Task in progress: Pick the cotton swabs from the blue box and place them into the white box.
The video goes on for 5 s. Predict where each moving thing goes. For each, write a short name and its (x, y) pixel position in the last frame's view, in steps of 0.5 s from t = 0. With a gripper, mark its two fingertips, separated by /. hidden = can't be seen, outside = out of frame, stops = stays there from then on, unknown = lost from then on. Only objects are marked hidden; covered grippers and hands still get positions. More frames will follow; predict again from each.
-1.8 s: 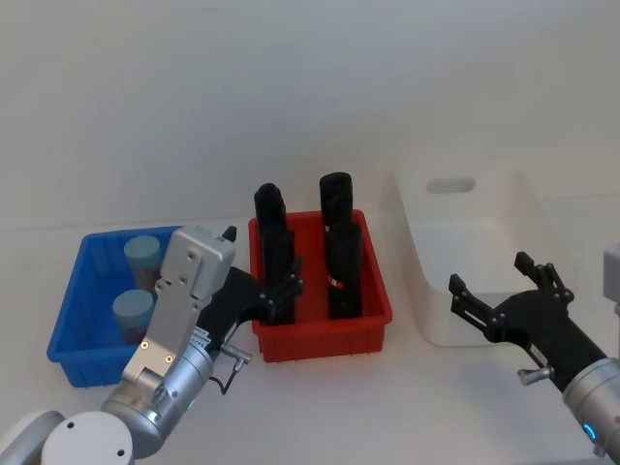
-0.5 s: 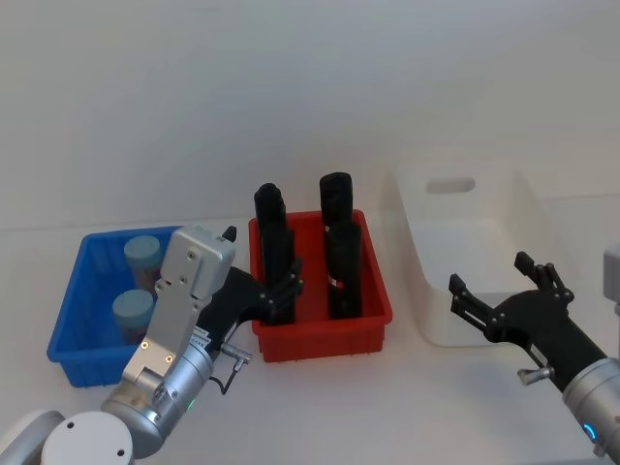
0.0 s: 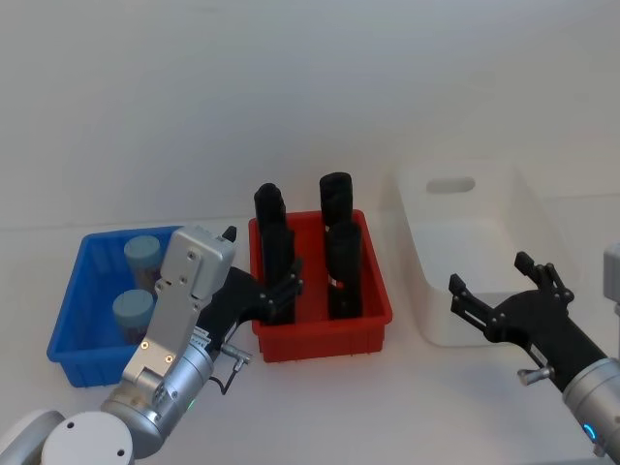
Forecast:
cotton swab jar with blue lid: (137, 317) (137, 317) (137, 317) (137, 317) (137, 317) (137, 317) (137, 317) (137, 317) (139, 317) (139, 296) (149, 259)
robot's left gripper: (231, 235)/(294, 265) (217, 226)/(280, 255) (174, 223)/(237, 245) (132, 240)/(192, 255) (108, 261)/(167, 271) (99, 278)/(156, 286) (101, 290)/(157, 297) (111, 295)/(154, 300) (118, 299)/(154, 302) (116, 272)/(153, 276) (125, 220)/(163, 230)

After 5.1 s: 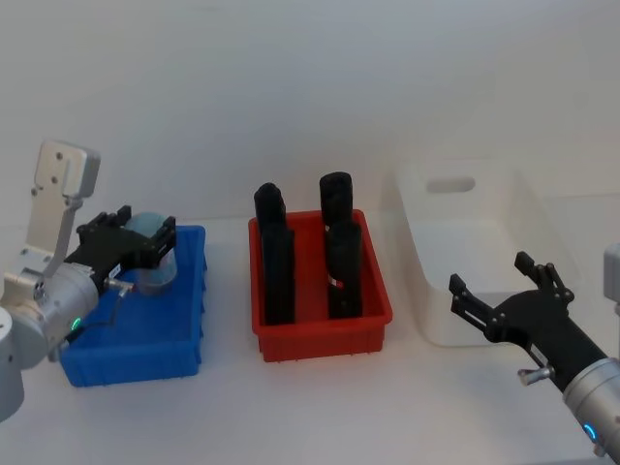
cotton swab jar with blue lid: (152, 252) (189, 231) (244, 224) (281, 223) (306, 225) (330, 228) stops
robot's left gripper: (130, 214)/(168, 224) (170, 191)/(206, 207) (228, 178)/(261, 199) (291, 178)/(320, 203) (315, 179)/(343, 206) (323, 179)/(350, 207) (325, 179)/(351, 207) (326, 179)/(352, 207) (326, 179)/(352, 207) (326, 179)/(352, 207) (321, 174)/(357, 212)
robot's right gripper: (454, 281)/(517, 258) (454, 281)/(516, 258) (454, 281)/(517, 258) (454, 281)/(516, 258) (444, 282)/(505, 257) (397, 287)/(453, 251) (350, 281)/(401, 233) (328, 267)/(376, 216) (314, 261)/(361, 211) (308, 253)/(337, 221) (301, 253)/(329, 222)

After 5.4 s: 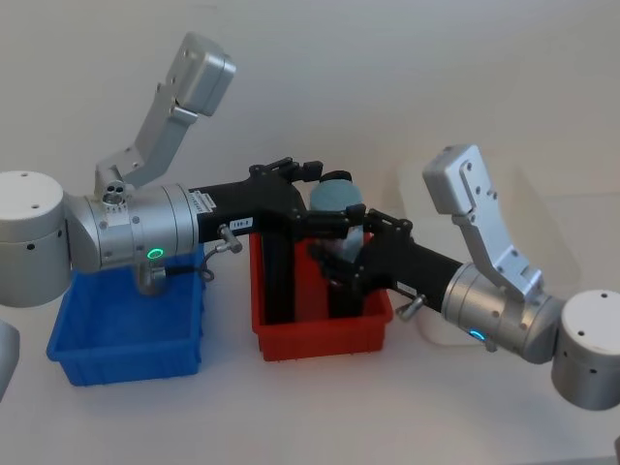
cotton swab jar with blue lid: (337, 224) (397, 208) (465, 199) (493, 230) (496, 286) (502, 299) (507, 301) stops
robot's left gripper: (318, 172)/(358, 215) (318, 172)/(359, 215) (318, 172)/(359, 215) (318, 172)/(358, 215) (318, 172)/(358, 215) (318, 172)/(358, 215) (318, 172)/(358, 215) (317, 174)/(358, 216) (301, 188)/(347, 229) (282, 201)/(333, 241) (263, 215)/(319, 251)
robot's right gripper: (315, 246)/(344, 218) (370, 229)/(402, 206) (443, 213)/(478, 197) (472, 222)/(506, 211) (460, 242)/(499, 229) (457, 239)/(507, 222) (474, 207)/(527, 191) (481, 199)/(537, 183) (475, 222)/(532, 204) (466, 250)/(525, 230) (456, 276)/(518, 254)

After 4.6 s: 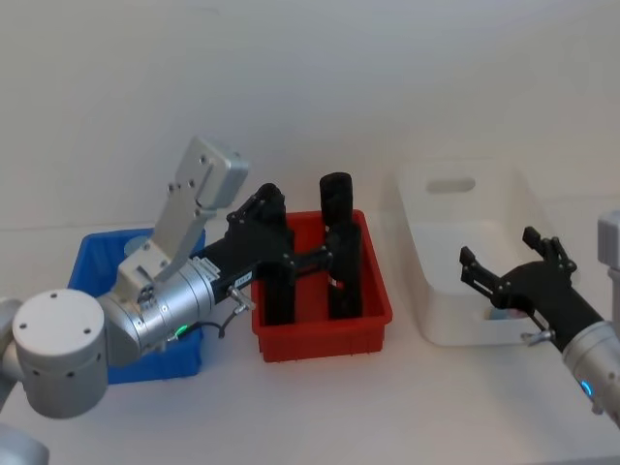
robot's left gripper: (278, 204)/(331, 243) (257, 218)/(315, 253) (236, 232)/(299, 263) (232, 235)/(295, 265) stops
robot's right gripper: (465, 254)/(524, 233) (455, 278)/(517, 256) (454, 281)/(516, 259) (454, 281)/(517, 258) (454, 281)/(517, 258) (445, 282)/(506, 258) (408, 273)/(463, 245) (367, 261)/(416, 229) (334, 255)/(377, 222) (315, 256)/(353, 227) (313, 249)/(334, 231)

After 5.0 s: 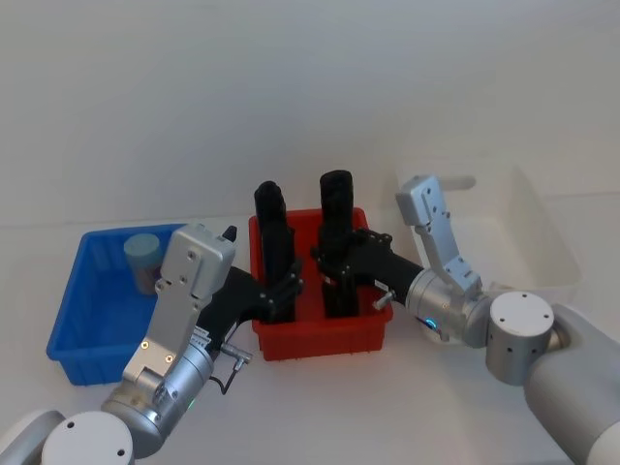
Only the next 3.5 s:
black roll with red label: (338, 269) (342, 239) (390, 209) (438, 179) (472, 201) (469, 261) (476, 266) (468, 254)
robot's right gripper: (313, 249)/(334, 231) (321, 206)/(342, 192) (362, 155)/(382, 143) (423, 142)/(445, 132) (454, 163)/(477, 155) (444, 181)/(486, 164) (440, 181)/(498, 158) (441, 178)/(499, 155)

